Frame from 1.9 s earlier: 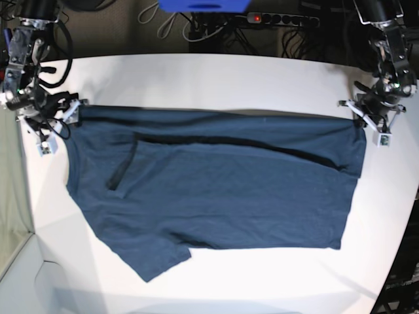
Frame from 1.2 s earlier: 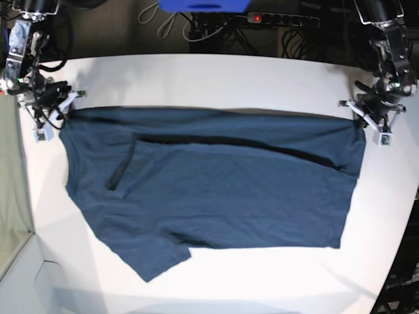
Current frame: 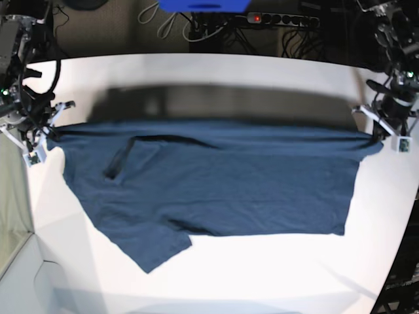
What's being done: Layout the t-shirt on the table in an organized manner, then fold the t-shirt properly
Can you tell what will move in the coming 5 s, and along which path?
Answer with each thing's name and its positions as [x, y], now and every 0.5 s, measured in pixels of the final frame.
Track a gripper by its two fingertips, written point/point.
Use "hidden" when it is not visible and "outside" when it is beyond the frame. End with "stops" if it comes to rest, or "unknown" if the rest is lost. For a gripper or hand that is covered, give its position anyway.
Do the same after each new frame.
dark blue t-shirt: [208, 181] [208, 161] [209, 152] stops
robot's left gripper: [377, 138]/[376, 138] [364, 98]/[363, 98] [365, 92]/[364, 92] [365, 87]/[362, 87] [373, 88]/[353, 86] [390, 98]/[367, 96] [412, 146]/[389, 149] [411, 162]/[388, 167] [411, 161]/[389, 166] [409, 176]/[390, 183] [371, 198]/[354, 205]
robot's right gripper: [52, 134]/[51, 134] [70, 92]/[68, 93] [74, 79]/[72, 79] [76, 75]/[69, 78] [79, 74]/[63, 79] [54, 83]/[37, 88] [63, 187]/[46, 189] [103, 221]/[89, 222] [97, 207]/[82, 206] [101, 204]/[89, 204] [95, 199]/[93, 199]

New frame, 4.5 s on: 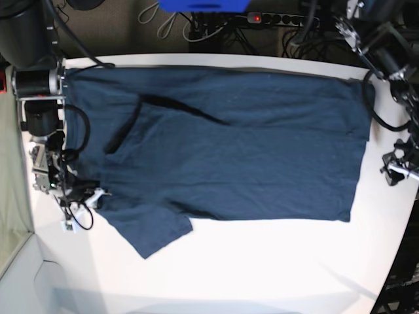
dark blue t-shirt: [209, 148] [209, 148] [209, 148] [209, 148] [210, 147] [210, 147] [211, 132] [211, 123] [211, 119] stops
robot's left gripper: [409, 176]/[390, 183] [371, 198]/[354, 205] [353, 204]/[335, 209] [351, 193]/[345, 195] [345, 196]/[344, 197] [359, 193]/[358, 193] [369, 189]/[368, 189] [376, 173]/[375, 173] [365, 151]/[364, 151] [365, 145]/[365, 145] [364, 141]/[364, 142]
robot's right gripper: [101, 204]/[89, 204] [95, 199]/[93, 199] [94, 197]/[93, 197] [94, 197]/[93, 197] [96, 198]/[95, 198] [89, 201]/[88, 202] [80, 194]/[78, 194] [77, 163]/[75, 164] [83, 140]/[82, 140] [84, 134]/[83, 135] [91, 126]/[84, 128]

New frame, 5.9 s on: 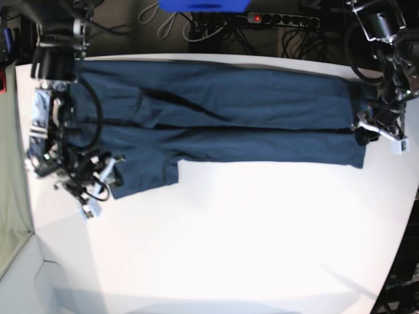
robot's left gripper: [367, 140]/[359, 143] [367, 137]/[360, 139] [367, 137]/[360, 139] [367, 137]/[360, 139] [368, 137]/[360, 139] [369, 134]/[362, 136] [370, 131]/[359, 134] [371, 131]/[359, 134] [369, 127]/[357, 131] [360, 126]/[358, 127] [349, 147]/[346, 147]
robot's right gripper: [119, 185]/[103, 190] [124, 188]/[110, 190] [124, 177]/[123, 177] [98, 177]/[97, 177] [90, 134]/[89, 135] [98, 120]/[96, 121] [89, 116]/[74, 122] [131, 118]/[115, 124] [136, 112]/[122, 117] [136, 112]/[122, 117] [139, 116]/[126, 120]

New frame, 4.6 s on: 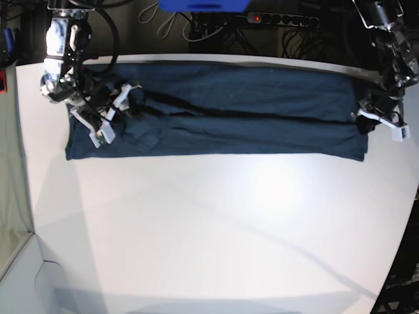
dark blue t-shirt: [213, 111] [204, 114] [190, 114] [184, 113] [180, 113] stops
robot's left gripper: [360, 127]/[358, 128] [341, 148]/[338, 148] [277, 132]/[274, 132] [217, 134]/[214, 132] [197, 137]/[194, 135] [192, 139]/[189, 137] [193, 146]/[174, 137] [197, 137]/[196, 137] [209, 111]/[209, 111] [198, 120]/[198, 120] [254, 108]/[254, 108]
robot's right gripper: [136, 112]/[122, 117] [140, 116]/[126, 120] [140, 116]/[126, 120] [140, 116]/[127, 120] [140, 116]/[127, 120] [140, 116]/[127, 120] [140, 116]/[127, 120] [140, 118]/[126, 122] [140, 118]/[126, 122] [140, 121]/[126, 125] [117, 133]/[96, 139]

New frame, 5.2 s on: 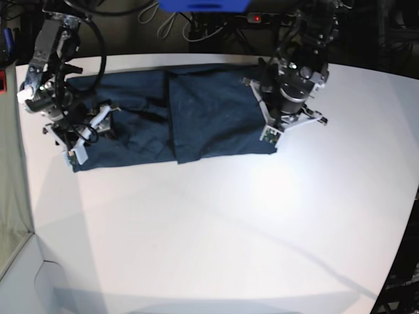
dark blue t-shirt: [177, 114] [177, 114] [177, 114] [183, 114] [185, 114] [198, 113] [227, 112] [229, 113] [236, 113] [250, 114] [252, 113]
robot's left gripper: [271, 120]/[270, 120] [284, 120]/[284, 120] [284, 127]/[284, 127] [284, 131]/[284, 131] [284, 137]/[284, 137] [284, 137]/[284, 137] [285, 137]/[285, 137] [302, 137]/[302, 137] [310, 110]/[310, 110] [307, 110]/[307, 110] [334, 105]/[334, 105]
robot's right gripper: [114, 138]/[92, 143] [92, 137]/[71, 139] [100, 132]/[80, 133] [107, 133]/[104, 134] [112, 139]/[109, 140] [150, 136]/[146, 138] [230, 124]/[227, 128] [235, 129]/[233, 132] [253, 134]/[250, 138] [276, 126]/[274, 130] [299, 96]/[290, 121]

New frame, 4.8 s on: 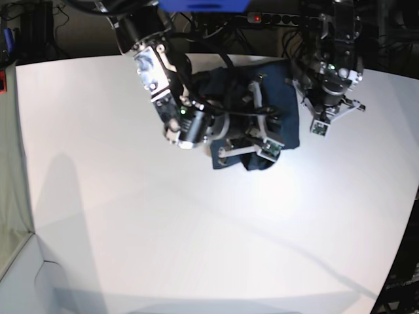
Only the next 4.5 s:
dark blue t-shirt: [251, 114] [255, 112] [255, 110] [255, 109] [255, 108] [255, 108] [246, 115] [233, 124] [218, 131] [206, 138]
robot's left gripper: [315, 109]/[314, 109] [353, 107]/[353, 107] [368, 109]/[367, 109] [331, 110]/[329, 110] [335, 102]/[307, 107] [296, 99]/[273, 105] [278, 111]/[258, 117] [256, 121]/[248, 123] [243, 134]/[241, 133] [219, 157]/[217, 153]
robot's right gripper: [281, 116]/[275, 128] [284, 110]/[273, 135] [253, 94]/[239, 116] [235, 91]/[222, 112] [214, 101]/[198, 120] [208, 101]/[192, 120] [202, 100]/[187, 119] [202, 101]/[187, 120] [171, 122]/[153, 139] [110, 136]/[89, 145]

